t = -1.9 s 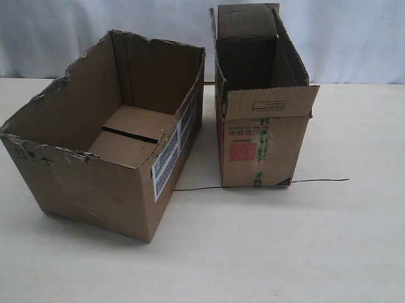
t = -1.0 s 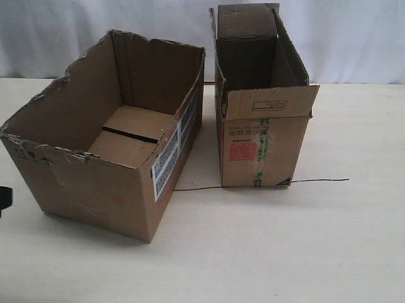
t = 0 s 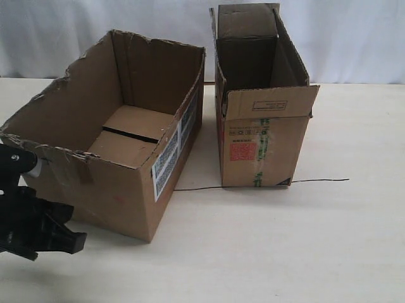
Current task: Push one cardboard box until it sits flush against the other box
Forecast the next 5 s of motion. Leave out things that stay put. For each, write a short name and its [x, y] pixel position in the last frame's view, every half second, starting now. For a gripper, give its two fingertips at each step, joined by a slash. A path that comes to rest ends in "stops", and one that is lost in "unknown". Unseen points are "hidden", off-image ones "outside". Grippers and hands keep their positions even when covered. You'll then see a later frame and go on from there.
wide cardboard box with torn edges: [113, 134] [116, 130] [128, 118] [139, 107] [143, 102] [143, 102] [143, 102] [146, 102] [155, 103] [163, 103] [164, 103]
robot's left gripper: [71, 212]/[71, 212] [82, 180]/[82, 180] [102, 157]/[102, 157] [120, 141]/[120, 141] [131, 130]/[131, 130] [13, 56]/[13, 56] [13, 98]/[13, 98] [67, 92]/[67, 92] [97, 92]/[97, 92] [100, 90]/[100, 90] [94, 85]/[94, 85]

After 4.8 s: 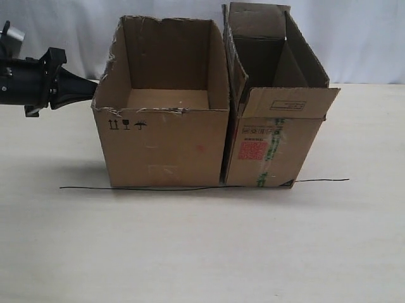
robot's left gripper: [101, 88]/[101, 88] [29, 55]/[29, 55] outside outside outside outside outside outside outside outside outside

